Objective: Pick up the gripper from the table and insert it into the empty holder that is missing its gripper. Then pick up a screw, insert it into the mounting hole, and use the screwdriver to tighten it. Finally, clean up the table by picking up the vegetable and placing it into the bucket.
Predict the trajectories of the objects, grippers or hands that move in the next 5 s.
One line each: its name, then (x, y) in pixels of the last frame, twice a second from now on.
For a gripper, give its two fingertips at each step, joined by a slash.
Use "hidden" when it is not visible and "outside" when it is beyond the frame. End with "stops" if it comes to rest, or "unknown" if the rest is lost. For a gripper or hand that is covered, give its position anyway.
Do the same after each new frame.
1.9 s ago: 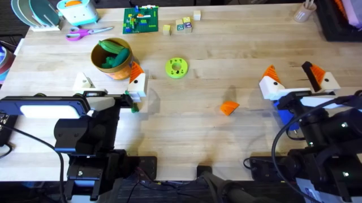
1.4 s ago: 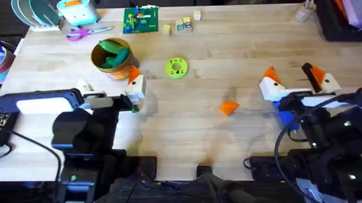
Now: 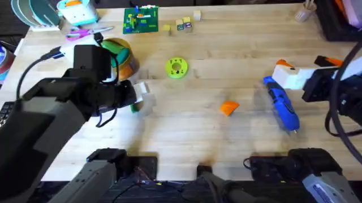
left gripper: (97, 90)/(137, 88) (92, 76)/(130, 77) (126, 33)/(186, 52) (132, 39)/(188, 61) (150, 47)/(201, 77) (154, 74)/(199, 104) stops
right gripper: (279, 60)/(316, 58) (279, 60)/(316, 58) (274, 72)/(311, 70) (275, 117)/(308, 114) (275, 117)/(308, 114) (275, 117)/(308, 114) (275, 117)/(308, 114) (273, 108)/(305, 106) (267, 87)/(298, 84) (257, 79)/(285, 73) (231, 105)/(257, 92)

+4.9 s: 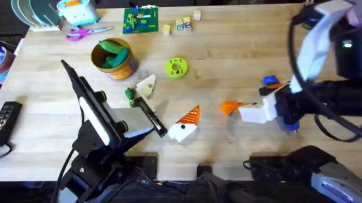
orange gripper fingertip: (229, 108) (229, 108) (230, 105) (222, 99) (197, 88) (176, 82) (166, 85) (163, 88) (160, 87) (157, 86) (160, 87)
right gripper: (233, 105)/(260, 91) (222, 107)/(245, 94) (227, 105)/(239, 97) (221, 98)/(226, 96) (200, 83)/(204, 87) (182, 75)/(186, 81) (174, 78)/(178, 84) (169, 81)/(173, 87) (163, 79)/(167, 86) (158, 78)/(162, 85) (157, 77)/(168, 86)

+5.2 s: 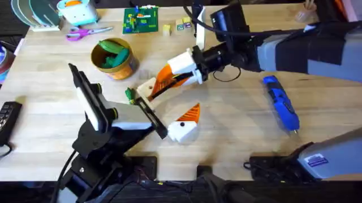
left gripper: (154, 78)/(199, 103) (176, 81)/(199, 103) stops
right gripper: (157, 77)/(171, 87) (176, 48)/(184, 55) (179, 60)/(183, 64) (178, 63)/(183, 66) (178, 65)/(182, 68) (177, 68)/(182, 70) (176, 68)/(180, 71) (174, 69)/(179, 72) (173, 69)/(178, 72) (175, 70)/(178, 72) (176, 66)/(179, 68)

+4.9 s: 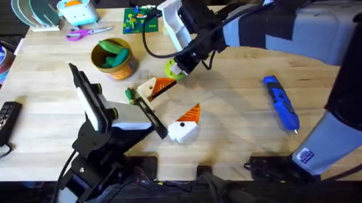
orange gripper fingertip: (161, 88) (161, 88) (161, 88) (161, 88) (161, 88) (161, 88) (161, 88) (161, 88) (161, 88) (161, 88) (171, 95)
small black screw: hidden (180, 52) (165, 59) (148, 72) (146, 81) (149, 84) (151, 87) hidden (151, 87) (151, 87) (159, 97)
left gripper: (176, 81)/(199, 103) (176, 81)/(199, 103) (176, 81)/(199, 103) (176, 81)/(199, 103) (176, 81)/(199, 103) (176, 81)/(199, 103) (176, 81)/(200, 103) (176, 81)/(200, 103) (176, 81)/(200, 103) (176, 81)/(200, 103) (185, 88)/(190, 94)
right gripper: (175, 69)/(178, 70) (177, 55)/(180, 56) (161, 56)/(166, 57) (144, 68)/(149, 69) (142, 78)/(147, 78) (145, 81)/(150, 81) (148, 86)/(152, 86) (145, 89)/(156, 85) (157, 75)/(173, 65) (209, 69)/(225, 47) (245, 81)/(260, 57)

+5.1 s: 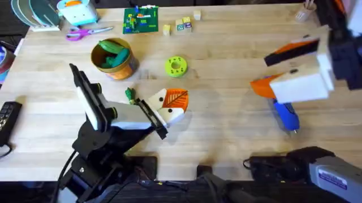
blue electric screwdriver: (282, 104) (282, 104) (282, 104) (282, 104) (282, 104) (285, 100) (279, 81) (260, 49) (215, 21) (177, 32) (154, 43)
right gripper: (251, 84)/(265, 60) (255, 95)/(273, 73) (256, 93)/(281, 80) (263, 91)/(289, 84) (267, 95)/(289, 90) (271, 90)/(287, 87) (268, 69)/(284, 65) (253, 34)/(268, 27) (208, 3)/(223, 0) (162, 22)/(178, 8) (137, 40)/(152, 19)

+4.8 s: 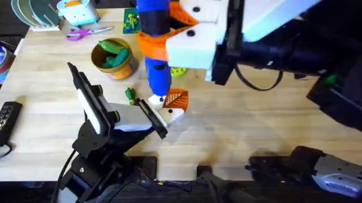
orange gripper fingertip: (173, 97) (173, 97) (173, 97) (173, 97) (173, 97) (173, 97) (170, 96) (162, 89) (119, 86) hidden hidden
small black screw: (161, 99) (161, 100) (161, 100) (161, 100) (161, 100) (161, 100) (159, 97) (151, 90) (104, 87) hidden hidden
blue electric screwdriver: (156, 41) (152, 45) (151, 45) (194, 32) (229, 21) hidden (233, 58) stops
left gripper: (187, 90)/(188, 92) (187, 91)/(188, 92) (187, 91)/(188, 92) (187, 91)/(188, 92) (187, 91)/(188, 92) (187, 91)/(188, 92) (185, 89)/(190, 94) (177, 82)/(195, 98) (133, 78)/(166, 88) (99, 87)/(138, 89) (93, 84)/(131, 83)
right gripper: (138, 38)/(154, 18) (135, 43)/(150, 21) (135, 45)/(149, 24) (179, 29)/(193, 15) (217, 25)/(228, 17) (227, 60)/(231, 50) (223, 67)/(231, 48) (214, 58)/(235, 37) (210, 49)/(238, 31) stops

